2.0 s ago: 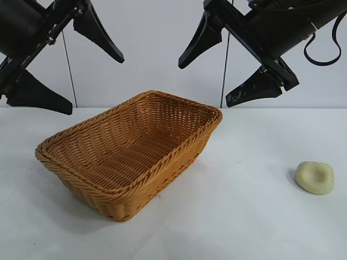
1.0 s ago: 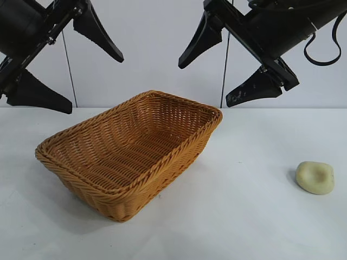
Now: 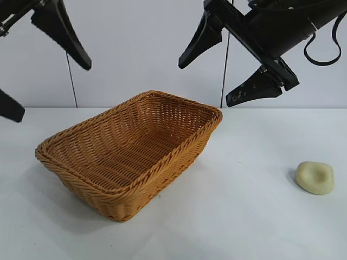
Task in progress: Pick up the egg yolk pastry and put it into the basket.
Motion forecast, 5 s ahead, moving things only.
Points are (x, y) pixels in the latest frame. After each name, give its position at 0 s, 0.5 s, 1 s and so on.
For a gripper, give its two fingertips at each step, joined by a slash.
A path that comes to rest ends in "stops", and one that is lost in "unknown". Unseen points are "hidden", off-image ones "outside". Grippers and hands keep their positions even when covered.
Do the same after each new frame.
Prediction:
wicker basket: (129, 153) (129, 153) (129, 153) (129, 153) (129, 153) (131, 153) (141, 152) (150, 153) (156, 156) (164, 159) (163, 160)
left gripper: (23, 116)/(89, 67) (17, 156)/(87, 110) (37, 183)/(99, 134) (50, 212)/(105, 165) (47, 205)/(99, 164) (59, 195)/(88, 169) (68, 177)/(77, 164) (59, 145)/(75, 147) (67, 130)/(84, 139) (73, 143)/(91, 149) (52, 143)/(101, 133)

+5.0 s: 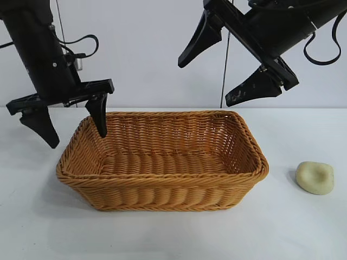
left gripper: (55, 147)/(104, 136) (17, 90)/(72, 88) (1, 83)/(18, 83) outside outside outside outside outside outside outside outside
right gripper: (179, 66)/(227, 102) (179, 66)/(227, 102) (179, 66)/(227, 102) (179, 66)/(227, 102) (179, 66)/(227, 102) (179, 66)/(227, 102) (184, 68)/(232, 102) (214, 84)/(268, 102) (268, 106)/(325, 113) (280, 139)/(331, 147) (293, 173)/(337, 181)

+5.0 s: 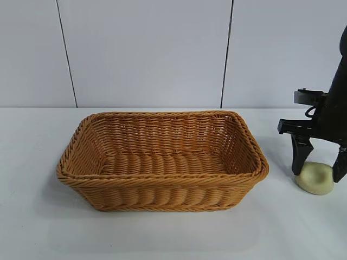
pale yellow egg yolk pastry: (315, 178) (319, 169) (308, 87) (229, 83) (167, 130) (160, 160) (159, 164) stops
right gripper: (296, 174)/(336, 181) (312, 168)/(331, 162) (301, 87)/(323, 78) (223, 84)/(245, 72) (162, 131)/(178, 121) (141, 153)/(178, 149) (139, 100)/(189, 97) (196, 78)/(244, 78) (272, 75)/(321, 78) (297, 104)/(344, 106) outside

